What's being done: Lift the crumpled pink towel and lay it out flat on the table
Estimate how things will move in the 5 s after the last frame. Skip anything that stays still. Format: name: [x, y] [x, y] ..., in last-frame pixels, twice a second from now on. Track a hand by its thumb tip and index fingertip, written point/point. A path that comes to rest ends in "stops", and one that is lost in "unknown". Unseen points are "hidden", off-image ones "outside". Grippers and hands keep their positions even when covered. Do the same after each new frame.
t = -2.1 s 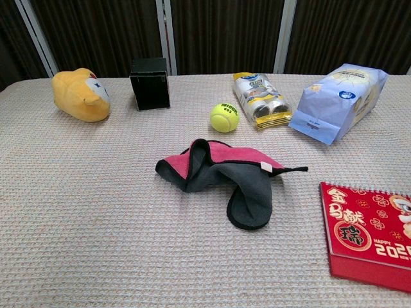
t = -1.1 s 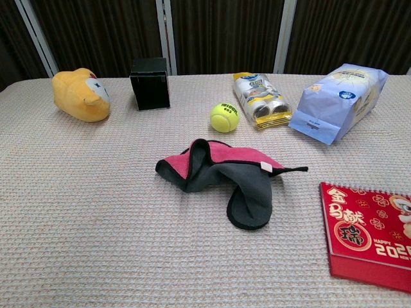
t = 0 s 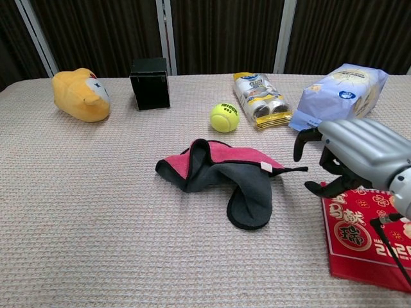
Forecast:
pink and grey towel: [226, 175] [226, 175] [226, 175] [226, 175] [225, 175] [228, 173] [235, 169] [241, 158] [242, 153] stops
right robot hand: [306, 184]/[297, 160] [299, 184]/[294, 165] [304, 180]/[301, 166] [299, 175]/[297, 161] [297, 171]/[299, 167] [298, 159]/[301, 156] [297, 120]/[300, 116] [281, 78]/[285, 74] [261, 62]/[265, 57] stops

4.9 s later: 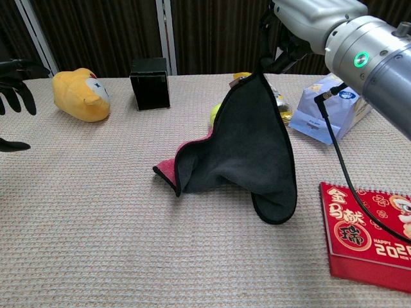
pink and grey towel: [244, 153] [241, 143] [236, 120] [232, 119] [235, 123] [239, 124] [235, 121] [223, 115] [213, 112] stops
left robot hand: [30, 147]/[49, 73] [51, 156]/[76, 77] [46, 146]/[69, 67] [91, 138]/[98, 54] [132, 151]/[133, 68] [151, 159]/[148, 79] [167, 162]/[161, 86] [176, 160]/[170, 86] [181, 153]/[172, 80] [178, 156]/[171, 85] [177, 153]/[166, 83]
right robot hand: [263, 64]/[266, 59] [253, 44]/[256, 40] [235, 5]/[236, 1] [232, 6]/[232, 1] [229, 13]/[229, 8] [228, 17]/[229, 11] [220, 14]/[221, 9] [201, 8]/[201, 3] [187, 8]/[187, 3] [184, 9]/[185, 4] [188, 7]/[188, 2]

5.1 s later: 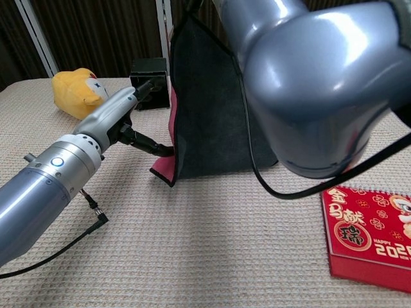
pink and grey towel: [213, 112] [209, 112] [209, 113] [207, 112] [202, 110] [205, 110] [205, 112] [206, 113] [209, 115] [200, 114] [195, 112]
left robot hand: [177, 151]/[164, 81] [183, 146]/[158, 78] [196, 155]/[179, 81] [190, 156]/[172, 85] [171, 131]/[144, 65] [156, 123]/[130, 60] [141, 117]/[123, 58] [151, 113]/[132, 58] [160, 133]/[145, 73] [179, 169]/[168, 105] [183, 176]/[171, 113]
right robot hand: [189, 7]/[189, 2] [187, 8]/[188, 3] [180, 12]/[180, 6] [180, 10]/[181, 4] [181, 10]/[182, 4] [188, 10]/[189, 4] [194, 12]/[195, 6] [193, 16]/[193, 10] [190, 21]/[190, 15] [180, 17]/[180, 11] [172, 13]/[172, 7]

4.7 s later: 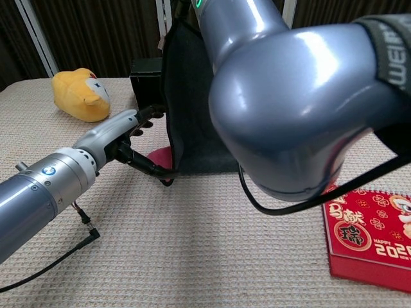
pink and grey towel: [197, 112] [194, 111] [195, 112] [192, 111] [188, 110] [185, 110] [187, 112] [196, 108] [203, 98] [195, 87] [194, 76]
left robot hand: [179, 173]/[169, 109] [186, 177]/[172, 116] [183, 173]/[169, 122] [164, 152]/[156, 110] [148, 137]/[145, 103] [141, 132]/[141, 104] [137, 126]/[141, 104] [137, 107]/[139, 80] [137, 74]/[136, 40] [138, 40]/[136, 11] [142, 12]/[140, 0]
right robot hand: [177, 14]/[177, 8] [170, 12]/[170, 6] [173, 14]/[172, 8] [177, 10]/[177, 5] [178, 7]/[179, 2] [178, 6]/[179, 2] [182, 10]/[183, 5] [192, 11]/[193, 6] [204, 1]/[205, 0] outside outside

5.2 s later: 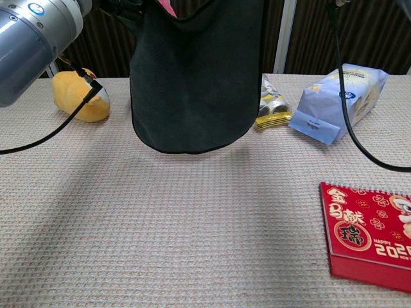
pink and grey towel: [195, 73] [211, 69] [231, 77] [233, 88] [233, 114] [240, 145] [250, 165] [258, 180] [260, 210] [260, 216] [260, 216]
left robot hand: [145, 3]/[143, 0] [168, 1]/[167, 0] [192, 16]/[191, 0] [189, 58]/[194, 16] [174, 104]/[192, 56] [167, 140]/[194, 87] [164, 174]/[197, 114] [166, 201]/[199, 140] [165, 220]/[202, 159] [154, 234]/[189, 146] [125, 216]/[165, 124]
right robot hand: outside outside outside [336, 5]/[340, 0] [353, 38]/[358, 34] [369, 76]/[373, 71] [380, 103]/[385, 98] [393, 125]/[397, 119] outside outside outside

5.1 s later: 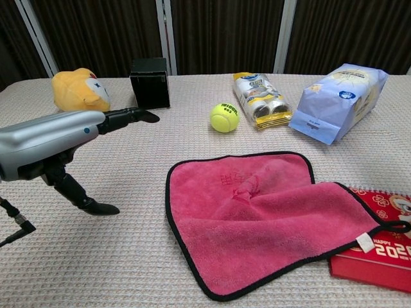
pink and grey towel: [260, 216] [260, 216] [260, 216] [260, 216] [260, 216] [260, 216] [252, 213] [236, 206] [222, 199] stops
left robot hand: [119, 211]/[159, 119] [86, 212]/[125, 122] [90, 187]/[130, 126] [127, 163]/[171, 146] [155, 179]/[194, 168] [161, 190]/[199, 180] [152, 188]/[190, 176] [138, 182]/[175, 168] [127, 183]/[165, 161] [117, 200]/[172, 143] [137, 218]/[191, 179]

